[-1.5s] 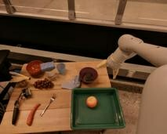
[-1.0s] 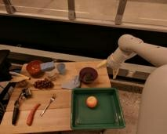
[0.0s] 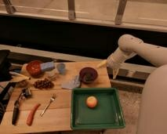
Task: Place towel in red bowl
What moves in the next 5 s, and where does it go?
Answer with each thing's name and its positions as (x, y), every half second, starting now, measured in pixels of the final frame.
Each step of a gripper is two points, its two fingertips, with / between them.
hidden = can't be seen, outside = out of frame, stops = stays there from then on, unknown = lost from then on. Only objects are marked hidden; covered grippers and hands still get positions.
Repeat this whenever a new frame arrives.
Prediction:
robot's right gripper: (98, 69)/(113, 78) (98, 69)/(113, 78) (96, 67)/(112, 74) (84, 64)/(100, 69) (78, 67)/(94, 72) (77, 68)/(93, 72) (72, 70)/(88, 74) (66, 75)/(82, 77) (65, 75)/(81, 78) (62, 78)/(78, 80) (63, 80)/(79, 82)

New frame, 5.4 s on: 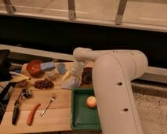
light blue-grey towel: (72, 84) (71, 84) (68, 83) (66, 83) (62, 78) (57, 72) (52, 66) (46, 63) (36, 60) (32, 59) (30, 60)
robot's right gripper: (64, 81)/(79, 83) (64, 82)/(78, 84) (69, 84)/(73, 85) (71, 83)/(72, 83) (69, 75)/(70, 75) (62, 67)/(63, 67) (59, 65)/(60, 65) (55, 61)/(56, 61) (43, 57)/(44, 57) (37, 59)/(38, 59) (37, 59)/(38, 59)

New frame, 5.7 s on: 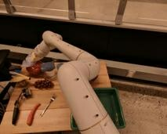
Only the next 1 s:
light blue-grey towel: (29, 61) (31, 64) (34, 67)
robot's right gripper: (31, 61)/(37, 60) (28, 61)/(41, 61) (28, 61)/(41, 61)

